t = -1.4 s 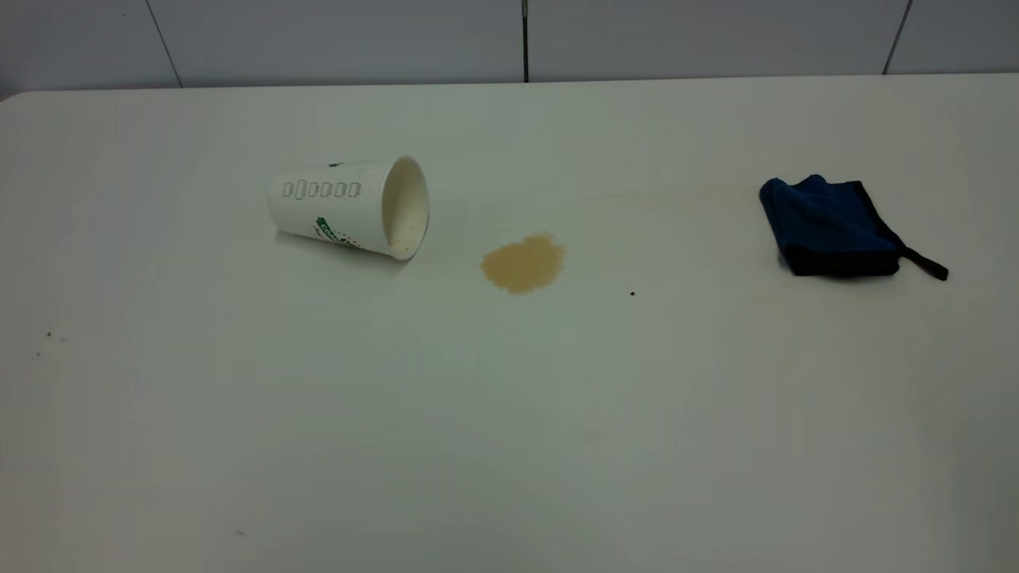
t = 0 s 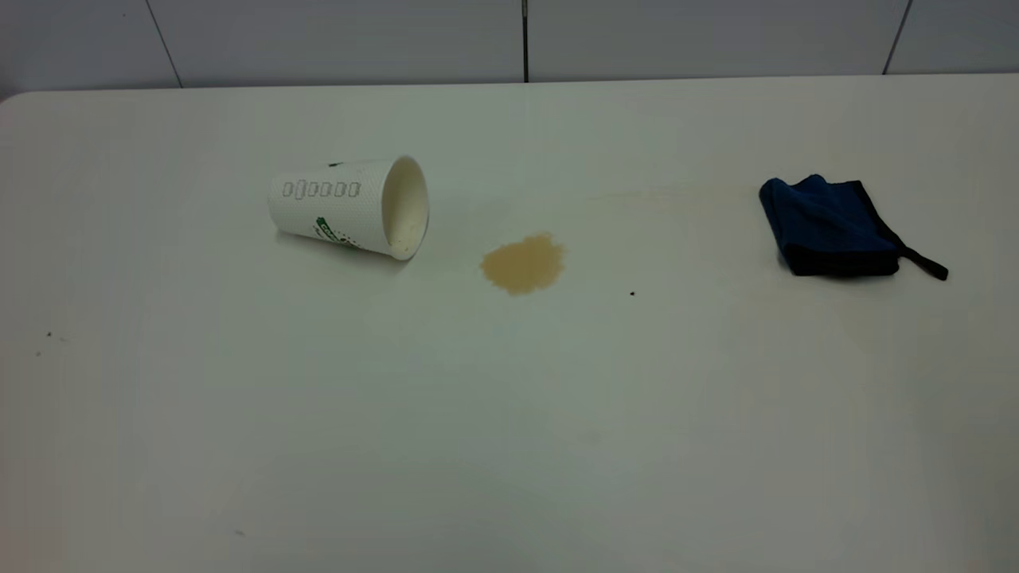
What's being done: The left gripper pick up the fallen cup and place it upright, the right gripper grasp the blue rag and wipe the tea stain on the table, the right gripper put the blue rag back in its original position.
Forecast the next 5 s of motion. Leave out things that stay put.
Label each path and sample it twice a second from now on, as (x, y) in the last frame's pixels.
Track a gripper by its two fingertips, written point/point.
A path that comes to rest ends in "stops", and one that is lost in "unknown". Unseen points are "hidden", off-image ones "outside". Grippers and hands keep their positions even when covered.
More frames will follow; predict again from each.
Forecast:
white paper cup: (350, 207) (350, 207) (350, 207) (350, 207) (350, 207) (350, 207) (344, 211) (340, 181) (336, 140) (365, 123) (336, 132)
robot's left gripper: outside outside outside outside/(162, 36) (303, 67)/(376, 122) (351, 129)/(406, 185) (331, 146)/(380, 193) (328, 150)/(347, 171) (316, 88)/(316, 89) (331, 77)/(331, 77) (300, 99)/(300, 100)

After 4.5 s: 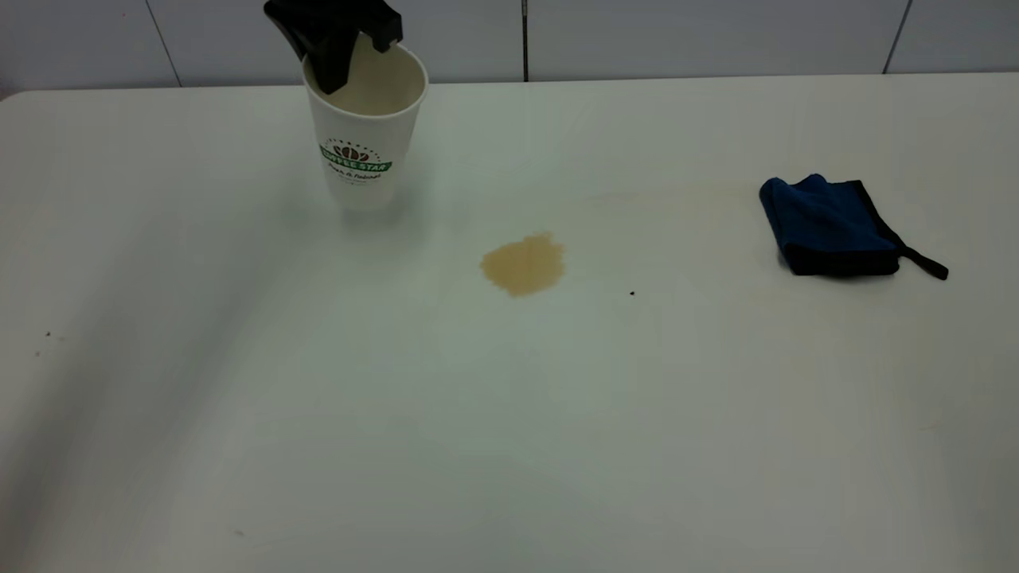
white paper cup: (366, 123) (336, 133) (345, 146) (355, 160) (361, 170) stops
robot's left gripper: (329, 78)/(329, 79) (301, 102)/(302, 102) (327, 130)/(335, 131) (297, 130)/(348, 136) outside outside outside outside stops

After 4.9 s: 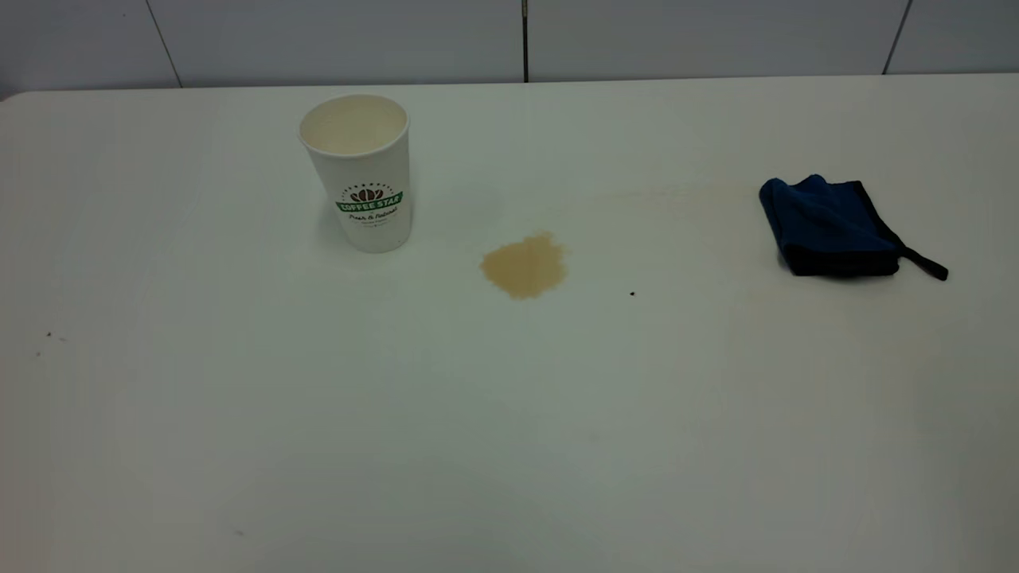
blue rag: (834, 229) (834, 229) (834, 229) (834, 229) (834, 229) (834, 229) (834, 229) (834, 229) (821, 234) (770, 250) (650, 273)
robot's right gripper: outside outside outside outside outside (935, 119)/(1010, 115) (838, 180)/(899, 175) (795, 209)/(849, 205) (808, 226)/(856, 222) (750, 248)/(756, 247) (544, 325)/(551, 323)

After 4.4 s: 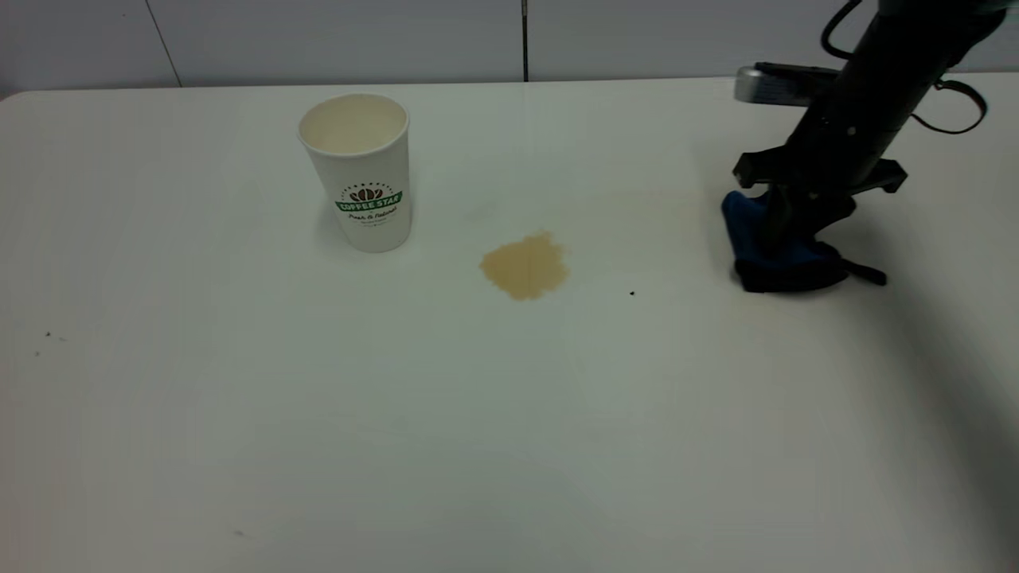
blue rag: (785, 247) (664, 270) (544, 294) (522, 275) (664, 222) (805, 213) (834, 226) stops
robot's right gripper: (771, 240)/(777, 240) (564, 319)/(571, 317) (462, 321)/(470, 319) (493, 256)/(500, 255) (658, 205)/(665, 205) (813, 215)/(830, 218) (838, 136)/(915, 143) outside outside outside outside

